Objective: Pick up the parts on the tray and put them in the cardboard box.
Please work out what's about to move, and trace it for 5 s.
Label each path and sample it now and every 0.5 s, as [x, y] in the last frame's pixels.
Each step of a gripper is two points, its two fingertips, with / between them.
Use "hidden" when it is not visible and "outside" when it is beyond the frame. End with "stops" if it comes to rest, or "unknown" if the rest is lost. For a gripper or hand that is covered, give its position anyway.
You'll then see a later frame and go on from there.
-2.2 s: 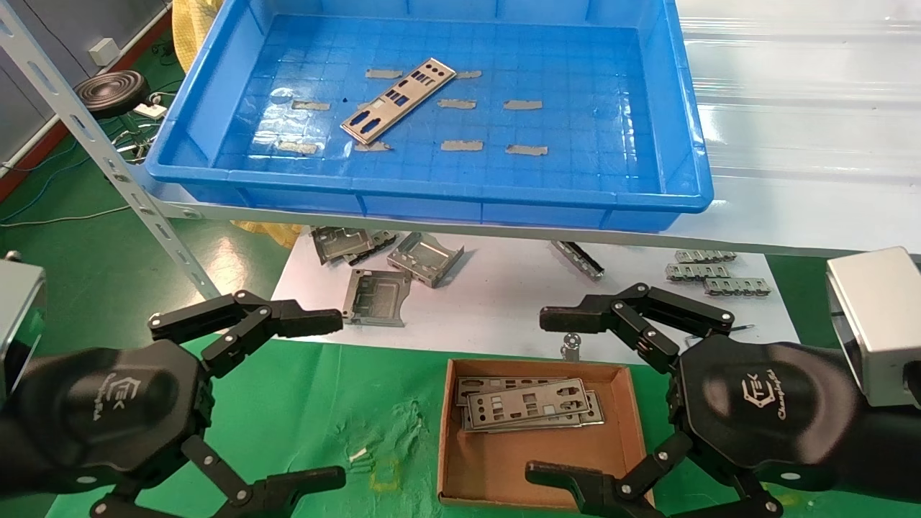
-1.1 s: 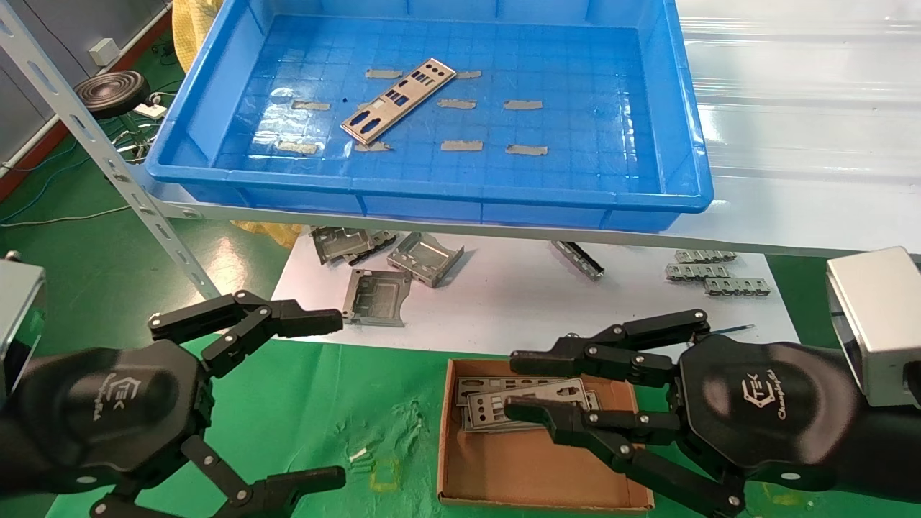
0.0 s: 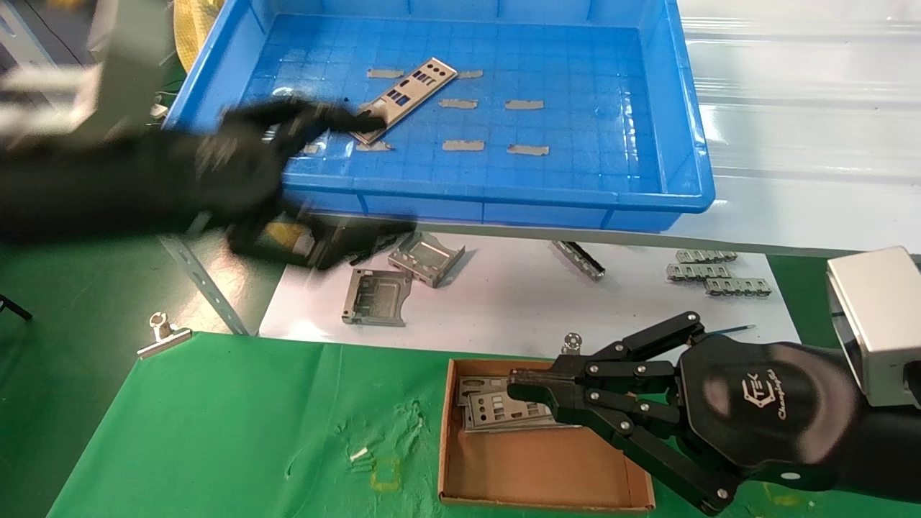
metal I/O shield plate: [399, 101] [399, 101] [399, 101] [399, 101] [401, 103] [403, 105] [401, 91] [416, 135] [430, 178] [465, 366] [524, 387]
robot's left gripper: [400, 204]/[375, 126] [433, 98]/[393, 54] [439, 122]/[402, 78] [440, 126]/[404, 84] [436, 123]/[408, 92] [429, 116]/[414, 100] [431, 88]/[418, 72] [443, 105]/[435, 84] [452, 192]/[452, 164] [483, 356]/[486, 327] [542, 408]/[540, 385]
robot's right gripper: [510, 396]/[510, 388] [510, 396]/[510, 388] [510, 397]/[511, 387] [511, 415]/[514, 371] [522, 453]/[526, 343] [535, 477]/[539, 327] stops

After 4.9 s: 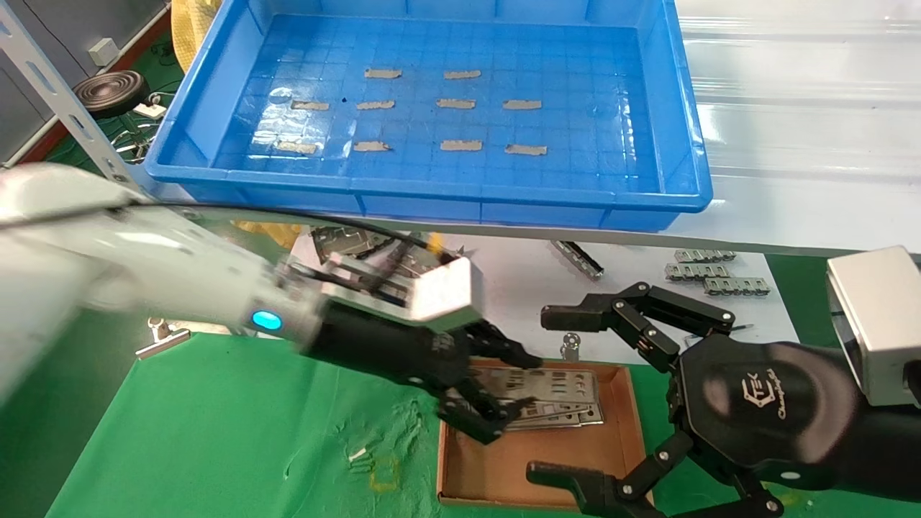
robot's left gripper: [533, 400]/[532, 376] [553, 419]/[550, 397] [548, 407]/[542, 382] [548, 407]/[538, 364] [560, 439]/[547, 368] [550, 435]/[534, 359] [510, 420]/[495, 339] [446, 414]/[435, 323] [372, 436]/[367, 326] [327, 469]/[327, 341] [331, 466]/[331, 339]

